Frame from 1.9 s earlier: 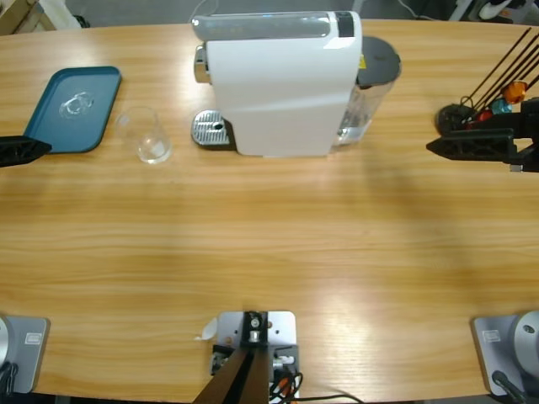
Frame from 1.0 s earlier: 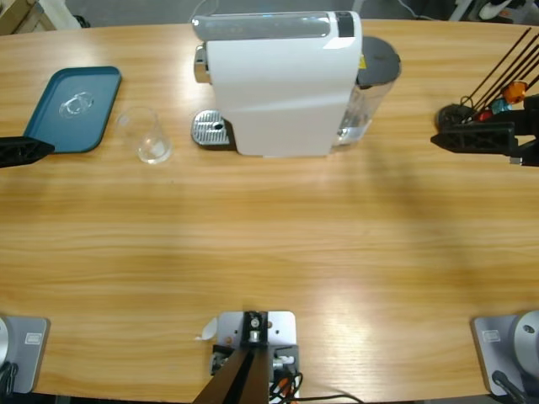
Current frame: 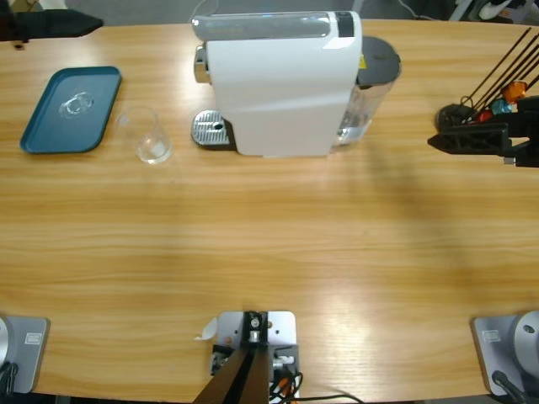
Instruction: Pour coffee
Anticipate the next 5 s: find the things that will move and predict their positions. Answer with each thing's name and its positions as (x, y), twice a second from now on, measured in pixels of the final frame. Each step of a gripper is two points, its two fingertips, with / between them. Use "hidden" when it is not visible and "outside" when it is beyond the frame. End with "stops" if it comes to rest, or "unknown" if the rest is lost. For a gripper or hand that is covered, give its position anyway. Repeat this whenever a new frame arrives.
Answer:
silver coffee machine lever: (261, 26) (261, 26) (261, 26) (261, 26) (261, 26) (261, 26) (262, 25) (307, 12) (325, 7) stops
left gripper: (104, 23)/(101, 20) (173, 35)/(170, 32) (195, 34)/(193, 31) (201, 31)/(199, 29) (202, 29)/(197, 24) (205, 26)/(202, 18) (202, 24)/(199, 14) outside outside outside (21, 46)/(18, 43)
right gripper: (427, 141)/(431, 139) (427, 141)/(431, 139) (427, 141)/(431, 139) (427, 141)/(431, 139) (429, 141)/(433, 139) (427, 142)/(431, 140) (426, 143)/(430, 140) (426, 143)/(430, 140) (426, 143)/(430, 140) (442, 134)/(446, 131) (492, 110)/(496, 107)

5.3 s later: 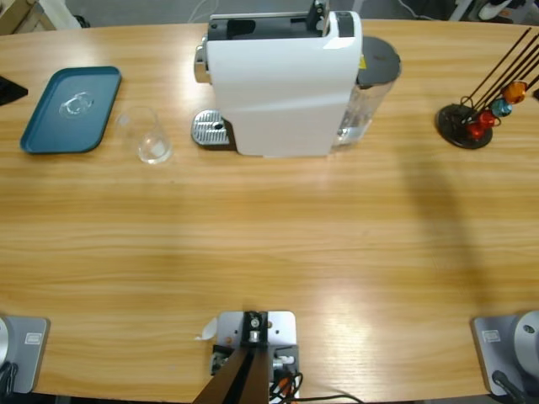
orange coffee capsule: (515, 92) (515, 92) (515, 92) (515, 92) (515, 92) (515, 92) (515, 92) (518, 89) (530, 74) hidden hidden
left gripper: (29, 93)/(26, 89) (34, 122)/(31, 119) (36, 122)/(34, 120) (36, 122)/(34, 120) (36, 122)/(34, 120) (31, 121)/(28, 117) (26, 120)/(24, 116) (27, 119)/(24, 115) (27, 117)/(24, 113) (29, 118)/(26, 115) (34, 129)/(25, 123)
right gripper: (532, 95)/(536, 93) (524, 81)/(527, 78) (502, 84)/(506, 82) (499, 87)/(504, 84) (497, 89)/(501, 86) (496, 94)/(505, 85) (498, 98)/(514, 78) (504, 97)/(522, 70) (521, 81)/(533, 61) outside outside

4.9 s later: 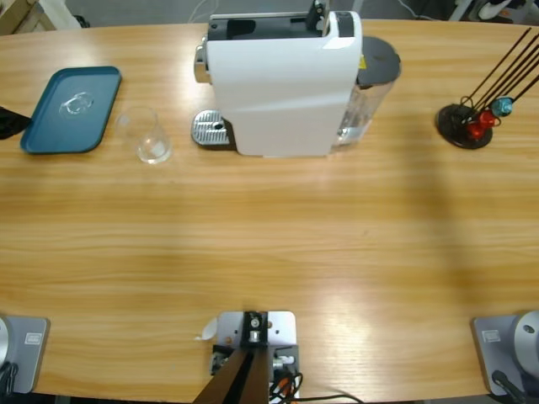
orange coffee capsule: hidden (406, 7) (283, 5) hidden hidden (236, 5) (238, 21) (238, 25) hidden hidden hidden
left gripper: (32, 121)/(29, 119) (42, 160)/(11, 140) (42, 168)/(13, 146) (41, 168)/(12, 146) (41, 170)/(12, 146) (41, 171)/(13, 147) (41, 171)/(13, 147) (39, 171)/(10, 147) (38, 172)/(9, 147) (38, 168)/(10, 144) (41, 164)/(12, 141)
right gripper: outside (404, 32)/(417, 4) (289, 27)/(296, 3) outside outside (240, 19)/(232, 7) (236, 36)/(233, 21) (234, 38)/(233, 20) (233, 46)/(232, 5) (248, 88)/(264, 11) (355, 148)/(404, 53)

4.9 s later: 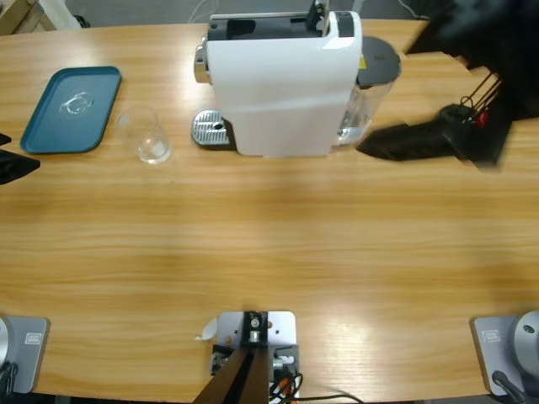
silver coffee machine lever: (325, 7) (325, 7) (325, 7) (325, 7) (325, 7) (325, 7) (321, 7) (315, 6) (308, 5) (300, 5) (283, 8)
left gripper: (40, 163)/(12, 140) (42, 167)/(13, 146) (43, 170)/(14, 151) (46, 169)/(17, 150) (54, 169)/(24, 151) (60, 165)/(30, 148) (63, 164)/(33, 147) stops

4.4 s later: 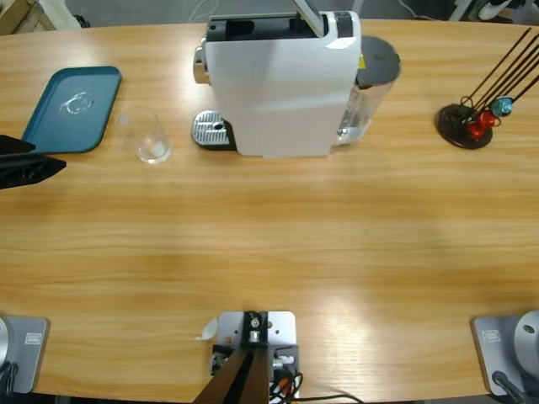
silver coffee machine lever: (303, 4) (286, 7) (269, 11) (261, 14) (261, 22) stops
left gripper: (67, 163)/(36, 146) (67, 163)/(36, 146) (67, 163)/(36, 146) (67, 163)/(36, 146) (67, 163)/(36, 146) (67, 163)/(37, 146) (67, 163)/(37, 146) (86, 131)/(51, 117) (132, 139)/(102, 128) (158, 140)/(133, 131) (170, 138)/(147, 130)
right gripper: outside outside (231, 13)/(227, 4) (230, 17)/(227, 8) (236, 29)/(233, 20) (237, 34)/(235, 25) outside (406, 139)/(446, 98) (415, 189)/(458, 140) (414, 203)/(457, 152) (414, 203)/(456, 152)

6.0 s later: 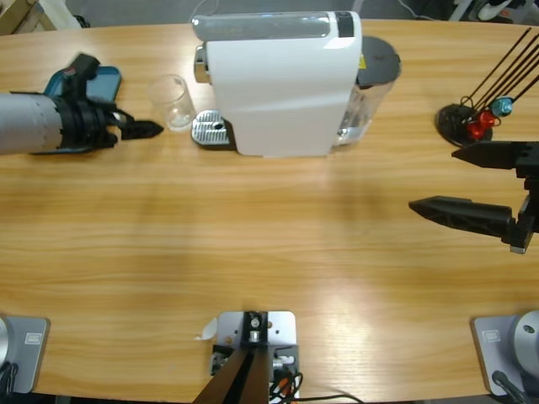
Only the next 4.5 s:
clear glass cup: (173, 102) (173, 102) (173, 102) (171, 103) (166, 105) (161, 107) (179, 109) (198, 110) stops
left gripper: (163, 128)/(141, 121) (175, 115)/(153, 110) (187, 102)/(165, 98) (192, 94)/(171, 91) (186, 94)/(166, 90) (181, 94)/(161, 89) (198, 98)/(179, 90) (217, 105)/(197, 91) (219, 114)/(196, 96) (220, 124)/(195, 101)
right gripper: (408, 205)/(451, 154) (404, 206)/(447, 157) (400, 208)/(442, 159) (397, 208)/(439, 160) stops

